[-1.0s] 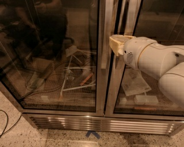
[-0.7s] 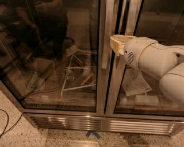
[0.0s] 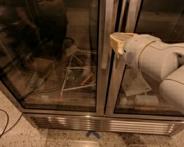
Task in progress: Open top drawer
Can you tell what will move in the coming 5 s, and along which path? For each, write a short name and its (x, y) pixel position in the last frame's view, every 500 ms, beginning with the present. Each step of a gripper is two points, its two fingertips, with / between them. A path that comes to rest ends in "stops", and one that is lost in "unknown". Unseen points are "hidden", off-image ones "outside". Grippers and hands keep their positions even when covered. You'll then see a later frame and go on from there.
robot gripper with yellowish fingers: (111, 39)/(114, 37) (122, 34)/(125, 33) (131, 18)/(135, 16) (130, 15)/(133, 13) (127, 11)/(131, 9) (125, 8)/(128, 6) outside outside outside outside outside

